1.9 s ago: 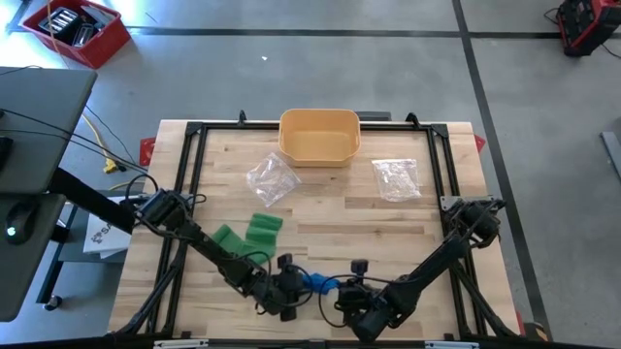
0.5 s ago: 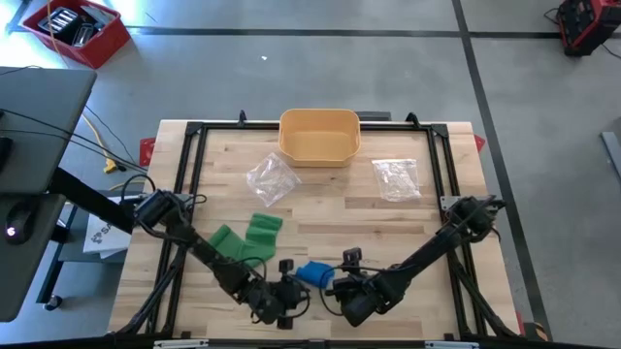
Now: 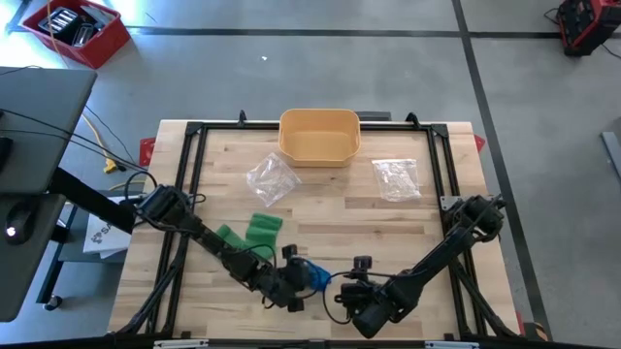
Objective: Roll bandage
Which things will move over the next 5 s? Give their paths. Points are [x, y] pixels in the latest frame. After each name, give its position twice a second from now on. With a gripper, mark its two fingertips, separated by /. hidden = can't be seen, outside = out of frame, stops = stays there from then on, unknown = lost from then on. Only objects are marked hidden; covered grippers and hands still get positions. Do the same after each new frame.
robot's left gripper: [316, 275]/[316, 277] [305, 286]/[305, 287] [302, 288]/[302, 288] [311, 290]/[311, 290] [312, 285]/[312, 286] [307, 292]/[307, 292] [307, 291]/[307, 292] [307, 291]/[307, 292] [291, 287]/[291, 287] [295, 267]/[295, 268] [293, 275]/[293, 276]
robot's right gripper: [343, 289]/[344, 276] [322, 307]/[323, 292] [308, 304]/[309, 294] [323, 282]/[327, 272] [323, 282]/[327, 270] [312, 296]/[315, 282] [316, 304]/[317, 289] [314, 295]/[316, 285] [314, 289]/[314, 289] [313, 290]/[313, 290] [319, 280]/[319, 280]

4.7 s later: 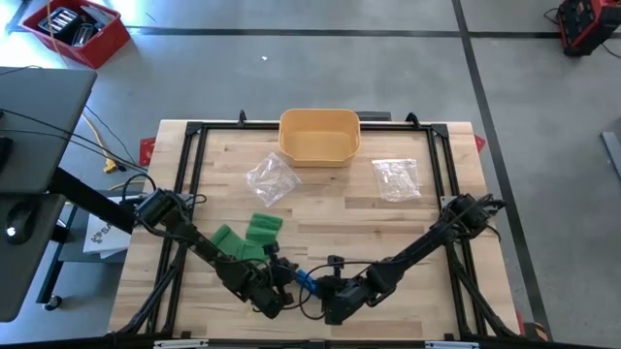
blue bandage: [308, 282] [308, 281] [313, 276] [324, 261] [317, 267] [313, 269] [311, 267] [311, 267] [312, 264] stops
robot's left gripper: [298, 265]/[298, 266] [295, 279]/[296, 280] [308, 279]/[308, 280] [308, 279]/[308, 280] [309, 282]/[309, 283] [308, 286]/[308, 287] [308, 271]/[308, 272] stops
robot's right gripper: [314, 289]/[314, 289] [318, 279]/[318, 278] [318, 281]/[320, 271] [328, 273]/[333, 264] [322, 274]/[327, 261] [319, 279]/[323, 264] [317, 289]/[320, 273] [319, 283]/[320, 277] [319, 269]/[319, 269] [321, 259]/[321, 259] [320, 265]/[320, 265]

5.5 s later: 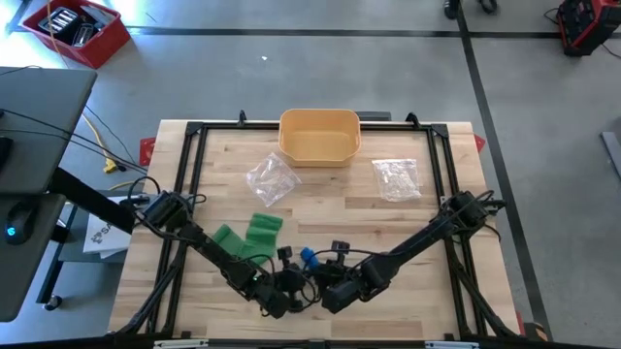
blue bandage: [312, 262] [312, 272] [314, 273] [315, 274] [316, 274] [317, 272] stops
clear plastic bag: [397, 179] [397, 179] [397, 179] [397, 179] [397, 179] [397, 179] [397, 179] [397, 179] [396, 179] [364, 196] [321, 219]
robot's left gripper: [314, 272]/[314, 272] [312, 267]/[312, 267] [313, 269]/[313, 269] [313, 269]/[313, 270] [311, 268]/[311, 269] [310, 268]/[310, 269] [304, 267]/[304, 268] [301, 264]/[302, 265] [296, 261]/[296, 262] [292, 270]/[292, 270] [295, 258]/[295, 259]
robot's right gripper: [319, 269]/[319, 269] [315, 281]/[315, 280] [321, 277]/[321, 276] [333, 273]/[337, 260] [312, 293]/[316, 279] [312, 281]/[319, 269] [315, 283]/[321, 272] [326, 282]/[330, 268] [390, 208]/[400, 199] [359, 219]/[368, 214] [330, 254]/[335, 244]

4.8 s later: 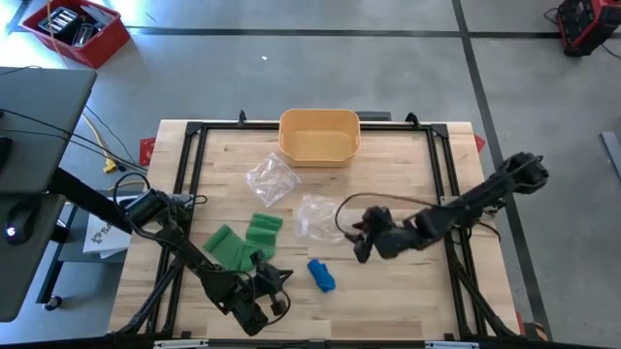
clear plastic bag: [322, 218] [319, 220] [350, 205] [354, 222] [339, 260] [328, 295] [333, 313] [339, 314] [347, 321] stops
robot's left gripper: [293, 270]/[294, 270] [295, 243]/[295, 244] [311, 261]/[311, 262] [301, 272]/[301, 272] [292, 277]/[292, 277] [298, 293]/[299, 301] [300, 305]/[301, 316] [296, 316]/[296, 329] [303, 313]/[301, 334] [308, 310]/[305, 325] [310, 312]/[309, 317]
robot's right gripper: [345, 235]/[352, 226] [330, 239]/[338, 231] [345, 239]/[353, 228] [343, 216]/[347, 208] [341, 249]/[341, 249] [345, 307]/[345, 306] [347, 304]/[347, 304] [372, 326]/[372, 326] stops

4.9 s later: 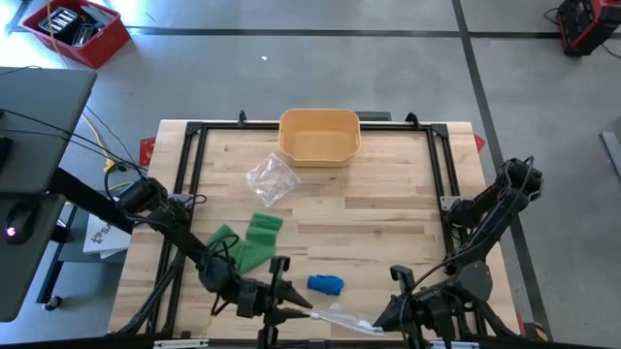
clear plastic bag: [347, 319] [344, 315] [329, 291] [331, 289] [333, 288] [333, 288] [333, 289] [333, 289] [333, 289] [331, 292] [324, 289]
robot's left gripper: [311, 311]/[310, 318] [312, 309]/[312, 309] [303, 281]/[303, 281] [304, 285]/[304, 285] [306, 287]/[306, 287] [307, 286]/[307, 286] [307, 286]/[307, 286] [307, 288]/[307, 288] [307, 288]/[307, 288] [305, 292]/[305, 292] [297, 298]/[297, 298]
robot's right gripper: [374, 329]/[374, 329] [370, 325]/[370, 325] [362, 282]/[363, 276] [336, 293]/[335, 280] [310, 291]/[310, 279] [309, 287]/[309, 282] [314, 287]/[314, 284] [314, 289]/[314, 280] [306, 289]/[306, 284] [311, 293]/[311, 291] [329, 292]/[329, 290]

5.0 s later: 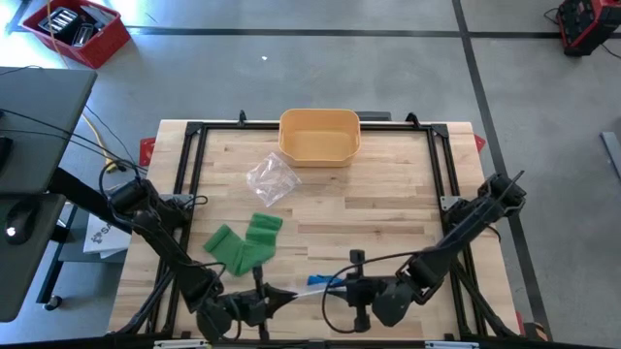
clear plastic bag: [324, 289] [324, 292] [324, 296] [329, 299] [330, 298] [330, 297] [330, 296] [327, 288] [319, 271] [317, 258] [324, 259]
robot's left gripper: [297, 298]/[297, 298] [295, 298]/[295, 298] [297, 299]/[297, 299] [304, 298]/[304, 298] [304, 299]/[304, 299] [304, 298]/[304, 298] [305, 298]/[305, 298] [306, 297]/[306, 297] [301, 280]/[301, 285] [286, 254]/[289, 263] [313, 252]/[314, 261]
robot's right gripper: [329, 292]/[329, 290] [342, 294]/[342, 292] [351, 293]/[350, 285] [323, 297]/[322, 287] [322, 299]/[320, 290] [325, 295]/[324, 286] [322, 302]/[320, 293] [321, 292]/[320, 284] [326, 267]/[326, 267] [329, 256]/[329, 256] [326, 250]/[326, 250]

